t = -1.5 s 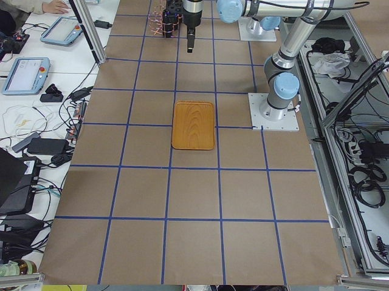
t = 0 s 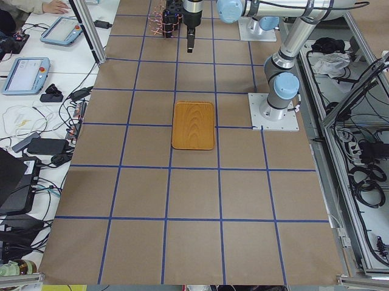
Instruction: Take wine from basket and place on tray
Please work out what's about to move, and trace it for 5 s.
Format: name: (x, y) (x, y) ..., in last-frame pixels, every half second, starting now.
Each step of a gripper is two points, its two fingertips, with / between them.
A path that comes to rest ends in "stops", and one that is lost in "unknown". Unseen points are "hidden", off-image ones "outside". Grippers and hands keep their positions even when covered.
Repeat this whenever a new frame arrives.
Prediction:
dark wine bottle: (173, 16) (173, 16) (173, 16) (173, 16) (173, 16) (173, 16) (172, 8) (173, 3) hidden hidden hidden
robot's right gripper: outside outside outside outside outside outside outside outside outside outside (188, 21)/(191, 18)

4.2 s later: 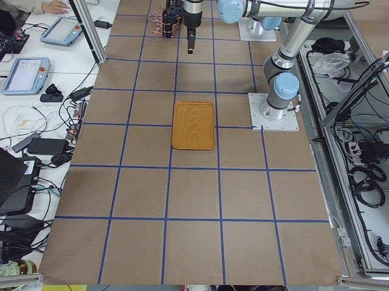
dark wine bottle: hidden hidden hidden (191, 55) (194, 59) (194, 61) stops
robot's left gripper: (190, 54)/(190, 41) (191, 54)/(190, 41) (190, 55)/(190, 43) (189, 61)/(187, 48) (190, 62)/(187, 49) (189, 62)/(187, 49) (189, 62)/(187, 50) (189, 63)/(187, 50) (189, 64)/(187, 51) (188, 60)/(187, 48) (188, 48)/(190, 36)
robot's right gripper: outside (189, 1)/outside (188, 29)/(190, 25) (190, 40)/(192, 37) (192, 44)/(195, 40) (193, 46)/(195, 43) (193, 47)/(195, 44) (192, 49)/(196, 42) (184, 36)/(189, 27) (177, 8)/outside outside

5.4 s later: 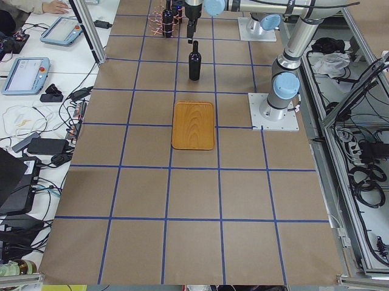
dark wine bottle: (194, 62) (194, 62) (194, 62) (194, 62) (194, 62) (194, 62) (194, 65) (192, 80) (190, 95) (188, 108) (188, 109)
robot's left gripper: (190, 44)/(193, 33) (191, 46)/(195, 36) (192, 52)/(195, 42) (193, 55)/(197, 45) (195, 54)/(197, 49) (195, 53)/(197, 49) (192, 52)/(193, 48) (184, 65)/(185, 61) (184, 87)/(186, 82) (187, 99)/(188, 94) (189, 101)/(190, 96)

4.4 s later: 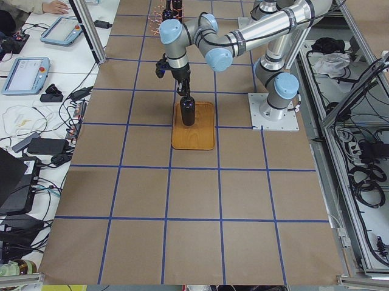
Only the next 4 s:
robot's left gripper: (187, 99)/(188, 94) (188, 101)/(190, 96) (189, 102)/(190, 97) (187, 98)/(188, 84) (184, 73)/(183, 61) (184, 56)/(184, 44) (185, 49)/(186, 36) stops

